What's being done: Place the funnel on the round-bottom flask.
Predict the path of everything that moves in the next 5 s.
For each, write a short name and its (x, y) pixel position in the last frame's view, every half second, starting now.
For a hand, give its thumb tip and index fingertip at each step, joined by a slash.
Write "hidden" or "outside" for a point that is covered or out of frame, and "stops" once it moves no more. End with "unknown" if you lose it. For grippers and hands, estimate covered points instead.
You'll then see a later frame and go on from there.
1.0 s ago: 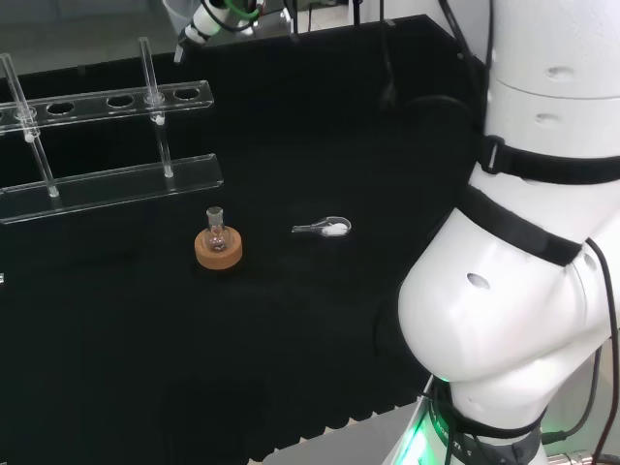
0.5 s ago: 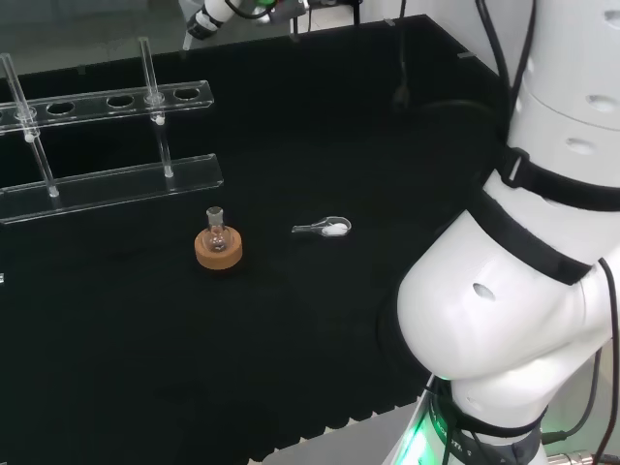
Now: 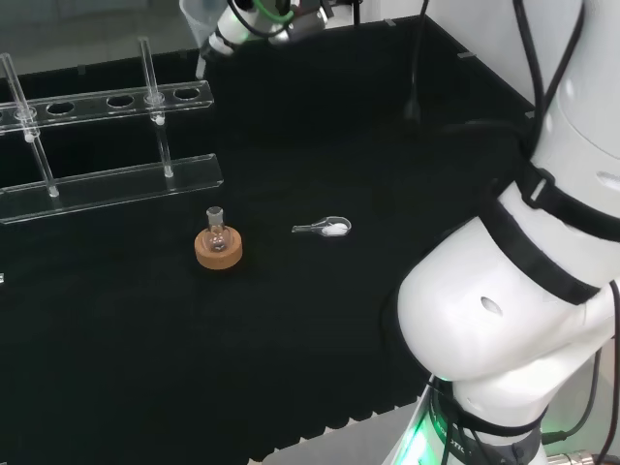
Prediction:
translucent plastic funnel: (203, 21) (214, 81) (213, 115) (215, 146) (216, 162) (210, 156) (201, 161) (195, 161) (203, 156) (231, 161) (230, 156)
five-fingered robot hand: (204, 54)/(207, 46) (216, 110)/(219, 101) (215, 144)/(218, 135) (216, 175)/(219, 166) (218, 188)/(220, 178) (213, 182)/(215, 172) (204, 187)/(207, 177) (200, 188)/(202, 178) (208, 182)/(210, 172) (234, 187)/(236, 177) (232, 181)/(234, 172)

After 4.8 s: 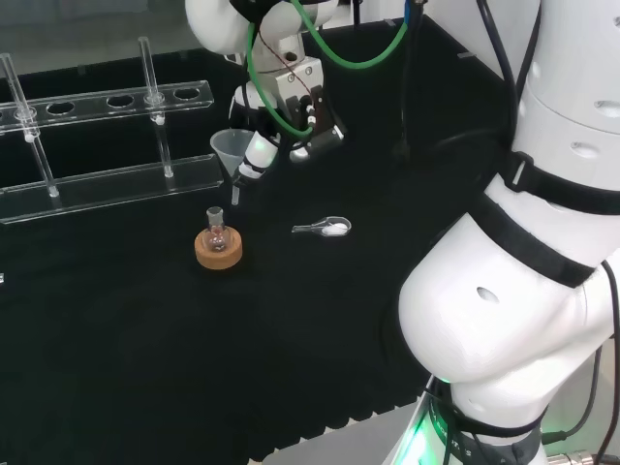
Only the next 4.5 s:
translucent plastic funnel: (234, 157) (223, 154) (219, 158) (216, 161) (214, 164) (213, 169) (207, 180) (191, 193) (187, 199) (198, 196)
five-fingered robot hand: (237, 182)/(239, 172) (225, 180)/(227, 171) (221, 185)/(223, 175) (218, 187)/(220, 178) (216, 190)/(218, 180) (214, 195)/(217, 185) (211, 206)/(213, 195) (197, 220)/(201, 207) (193, 226)/(199, 212) (206, 225)/(208, 211)

